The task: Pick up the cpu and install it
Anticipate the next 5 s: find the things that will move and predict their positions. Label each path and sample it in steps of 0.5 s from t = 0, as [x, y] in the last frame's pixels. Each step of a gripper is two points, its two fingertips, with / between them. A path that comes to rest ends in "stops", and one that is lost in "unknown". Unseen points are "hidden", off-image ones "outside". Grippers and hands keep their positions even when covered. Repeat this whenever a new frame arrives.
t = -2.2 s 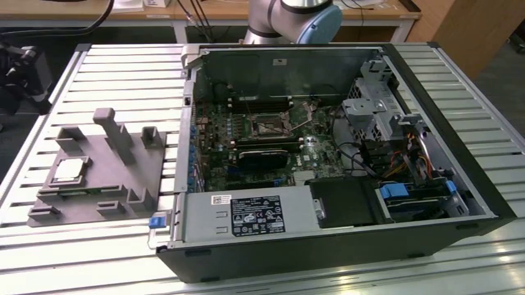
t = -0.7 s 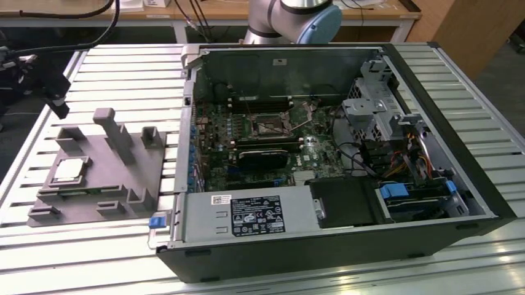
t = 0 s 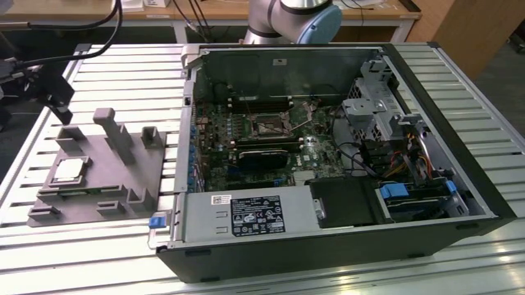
gripper: [70, 128]/[14, 129] [73, 132]/[18, 133] [75, 136]/[21, 137] [76, 138]/[23, 140] [78, 141]/[25, 142] [80, 144]/[29, 146] [81, 148]/[35, 150] [80, 152]/[38, 153] [78, 155]/[40, 156] [78, 157]/[40, 159] [80, 160]/[42, 162]

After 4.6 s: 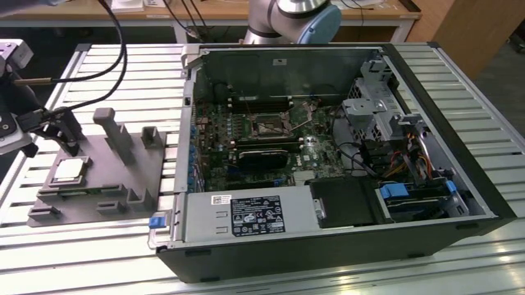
gripper: [78, 158]/[40, 159] [80, 160]/[43, 162] [82, 163]/[45, 164] [83, 165]/[46, 167] [84, 168]/[48, 170] [85, 170]/[49, 172] [87, 172]/[51, 174] [88, 173]/[52, 175] [87, 175]/[55, 177] stops

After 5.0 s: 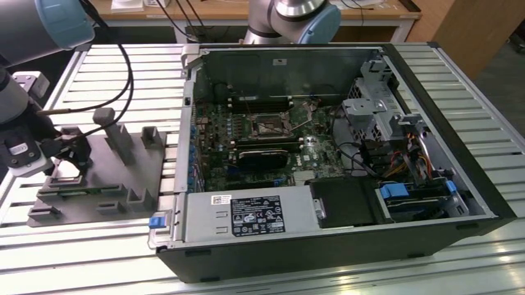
silver square CPU: [69, 169] [69, 169] [69, 169] [69, 169] [69, 169] [69, 169] [69, 169] [68, 168] [67, 167] [63, 163] [59, 160]
gripper: [88, 174]/[57, 176] [86, 175]/[60, 176] [86, 175]/[60, 176] [86, 174]/[60, 176] [86, 174]/[59, 176] [86, 175]/[60, 177] [86, 175]/[60, 177] [85, 175]/[61, 177] [83, 174]/[60, 175] [81, 171]/[57, 173] [77, 166]/[52, 168]

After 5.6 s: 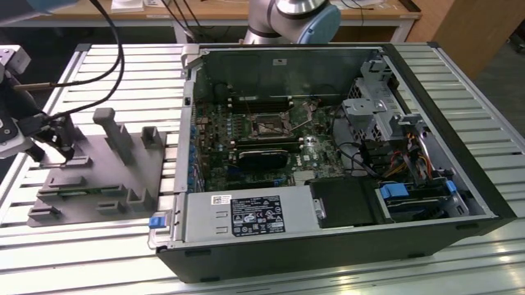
silver square CPU: [55, 156] [50, 151] [46, 147] [41, 141] [35, 135] [30, 128] [23, 121] [17, 114] [12, 108] [6, 102] [2, 96]
gripper: [73, 162]/[47, 163] [69, 158]/[44, 160] [65, 153]/[39, 155] [60, 148]/[33, 150] [55, 142]/[27, 144] [50, 136]/[21, 138] [44, 130]/[14, 132] [39, 124]/[8, 126] [33, 118]/[2, 120] [28, 112]/outside [23, 106]/outside

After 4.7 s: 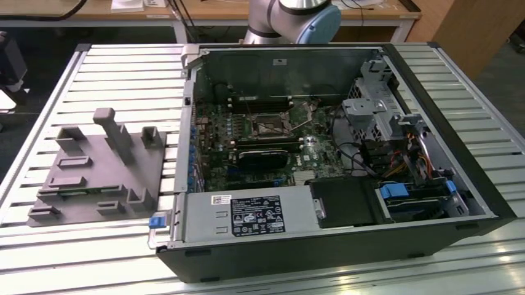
silver square CPU: [4, 99] [1, 94] hidden hidden [0, 84] [7, 82] [18, 80] [35, 80] [51, 80] [64, 80] [75, 79]
gripper: [26, 110]/outside [20, 104]/outside [12, 95]/outside [9, 92]/outside [14, 92]/outside [27, 91]/outside [42, 91]/[7, 93] [60, 91]/[26, 93] [76, 90]/[43, 92] [88, 90]/[55, 91] [97, 89]/[64, 91]

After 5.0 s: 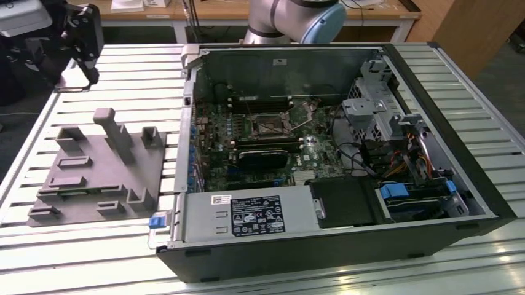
silver square CPU: [75, 79] [80, 78] [84, 78] [87, 78] [91, 78] [94, 78] [97, 78] [101, 78] [105, 78] [109, 78] [112, 78]
gripper: [97, 89]/[64, 91] [103, 89]/[70, 90] [107, 89]/[75, 90] [110, 89]/[78, 90] [113, 89]/[81, 90] [116, 88]/[85, 90] [120, 88]/[88, 90] [123, 88]/[92, 90] [127, 88]/[95, 90] [131, 88]/[99, 90] [135, 88]/[103, 90]

